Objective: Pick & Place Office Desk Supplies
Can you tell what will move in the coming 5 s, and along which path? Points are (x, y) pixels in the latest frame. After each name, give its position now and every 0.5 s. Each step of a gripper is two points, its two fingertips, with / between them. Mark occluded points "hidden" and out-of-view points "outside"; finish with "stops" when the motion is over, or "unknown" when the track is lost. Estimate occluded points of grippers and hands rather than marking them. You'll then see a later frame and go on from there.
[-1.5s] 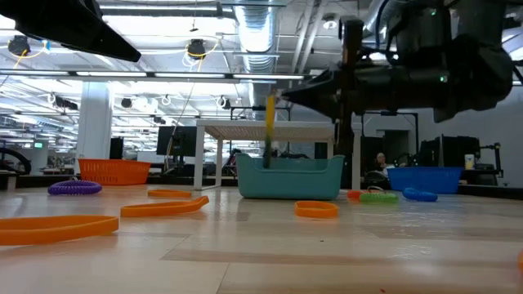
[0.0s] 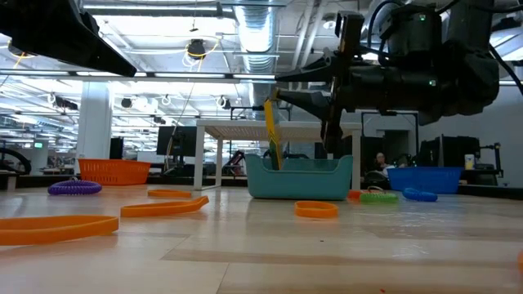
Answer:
yellow crayon box: (273, 136) (289, 141) (304, 146) (304, 159) (298, 170) stops
blue coil keychain: (420, 195) (420, 195) (420, 195) (420, 195) (420, 195) (420, 195) (420, 195) (420, 195) (418, 195) (444, 179) (434, 100)
robot's right gripper: (275, 79)/(274, 93) (276, 79)/(275, 100) (299, 80)/(302, 98) (300, 84)/(304, 101) (312, 112)/(318, 127) (368, 132)/(375, 142) (427, 161)/(436, 164) (424, 192)/(436, 191) (420, 207)/(430, 206) (444, 187)/(444, 187) (437, 100)/(437, 100)

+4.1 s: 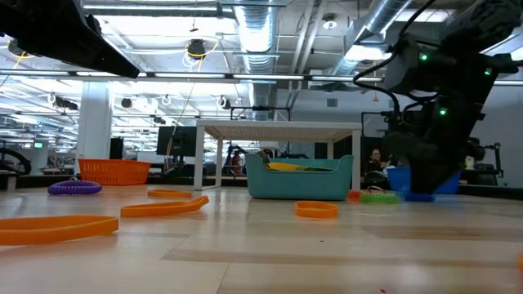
blue coil keychain: (418, 195) (450, 176) (431, 102) (419, 115) (420, 137) (421, 159) (417, 161) hidden hidden hidden hidden
robot's right gripper: (425, 206)/(429, 205) (446, 175)/(446, 175) (435, 96)/(435, 96) (417, 114)/(417, 114) (419, 144)/(419, 144) (424, 162)/(426, 160) (415, 153)/(424, 144) (412, 150)/(423, 143) (412, 136)/(424, 137) (407, 131)/(421, 138) (377, 181)/(394, 183)

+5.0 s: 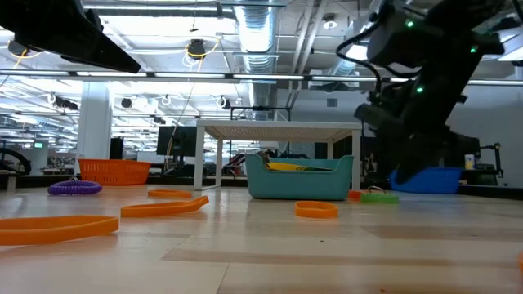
red coil keychain: (364, 194) (364, 194) (369, 194) (393, 178) (422, 154) (422, 146) (422, 146) (420, 154) (418, 159) hidden hidden
robot's right gripper: (377, 181)/(394, 183) (376, 192)/(387, 193) (382, 206)/(390, 206) (405, 200)/(405, 199) (440, 147)/(440, 147) (435, 137)/(435, 137) (423, 141)/(423, 141) (423, 151)/(423, 151) (415, 156)/(421, 152) (405, 148)/(415, 144) (396, 148)/(404, 148)

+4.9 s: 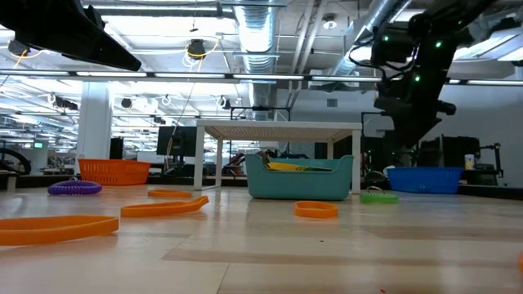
green coil keychain: (379, 198) (379, 198) (379, 198) (380, 197) (384, 196) (393, 193) (415, 164) (438, 115) (420, 133) (419, 153) (427, 164)
robot's right gripper: (397, 149)/(406, 148) (399, 137)/(407, 140) (388, 160)/(397, 163) (376, 186)/(384, 186) (375, 199)/(383, 196) (381, 197)/(382, 197) (412, 145)/(412, 144) (436, 103)/(436, 103) (415, 126)/(415, 126) (419, 151)/(419, 151) (420, 159)/(424, 155)

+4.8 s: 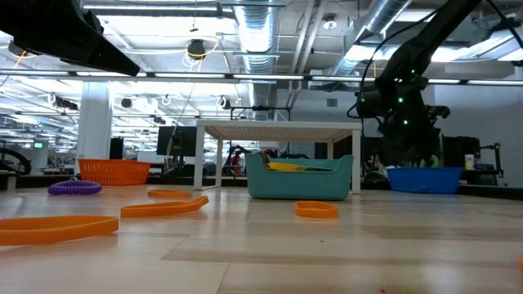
purple coil keychain: (74, 188) (74, 188) (74, 188) (74, 188) (74, 188) (74, 188) (77, 187) (148, 110) hidden hidden hidden
robot's left gripper: (136, 70)/(132, 68) (136, 70)/(132, 68) (128, 105)/(129, 105) (135, 124)/(140, 120) (86, 160)/(86, 162) (85, 176)/(82, 182) (88, 193)/(87, 194) (155, 127)/(155, 127) (239, 15)/(239, 15) outside outside
robot's right gripper: (426, 160)/(427, 158) (413, 159)/(421, 151) (405, 128)/(415, 123) (390, 105)/(399, 104) (386, 100)/(394, 99) (391, 113)/(399, 112) (387, 110)/(395, 110) (384, 101)/(391, 103) (356, 48)/(358, 58) outside outside

